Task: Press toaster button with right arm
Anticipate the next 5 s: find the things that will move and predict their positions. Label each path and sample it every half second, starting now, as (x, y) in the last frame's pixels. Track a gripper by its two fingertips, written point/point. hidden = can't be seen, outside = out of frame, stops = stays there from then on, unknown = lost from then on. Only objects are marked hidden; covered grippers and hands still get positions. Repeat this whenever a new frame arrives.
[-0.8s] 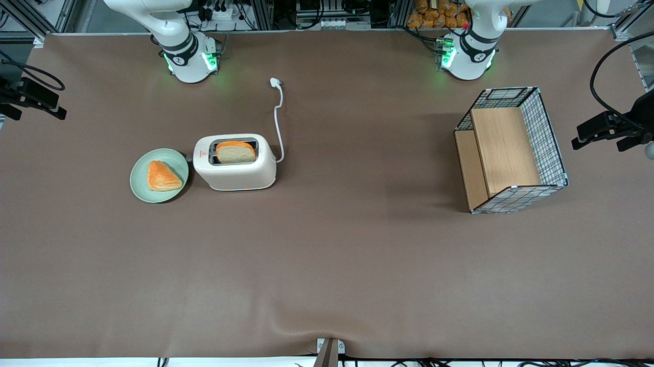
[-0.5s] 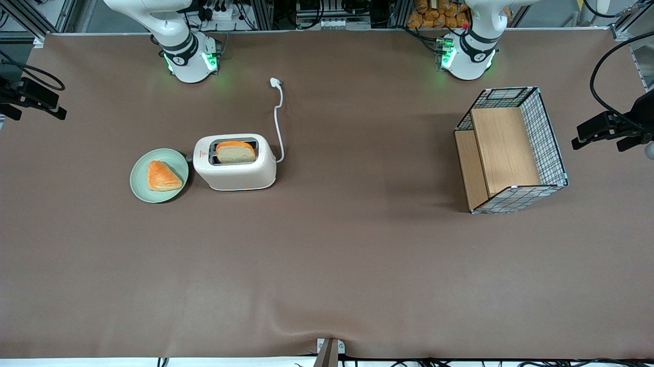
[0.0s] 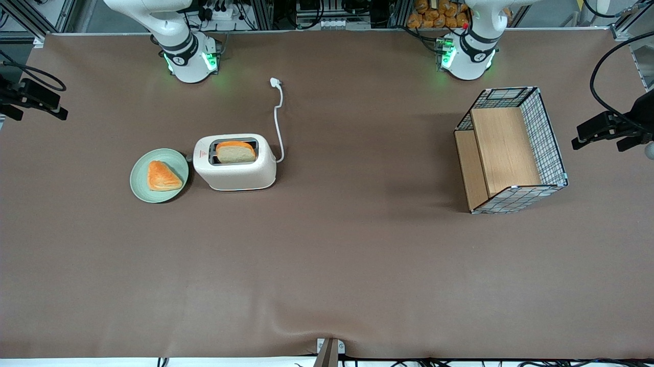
gripper: (25, 117)/(66, 116) (49, 119)/(86, 118) (89, 122)/(119, 119) (122, 130)/(146, 128) (145, 137)/(164, 138) (166, 144)/(172, 144) (181, 149)/(181, 149) (188, 156)/(188, 156) (192, 162)/(192, 162) (195, 166)/(195, 166) (195, 166)/(195, 166)

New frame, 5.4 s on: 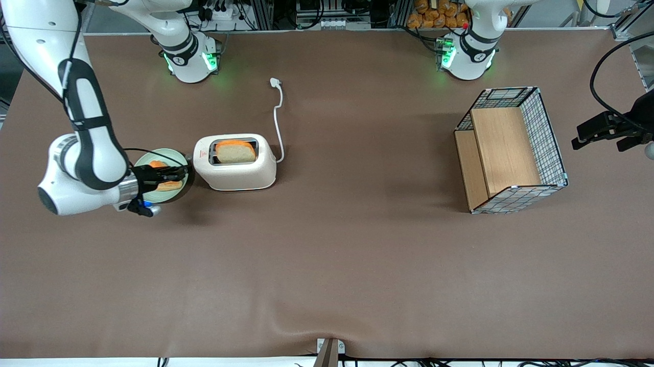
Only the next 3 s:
gripper: (189, 168)/(191, 168) (151, 179)/(169, 179) (89, 171)/(120, 167) (45, 151)/(82, 147) (38, 134)/(75, 133) (14, 124)/(56, 124) (15, 119)/(57, 122)

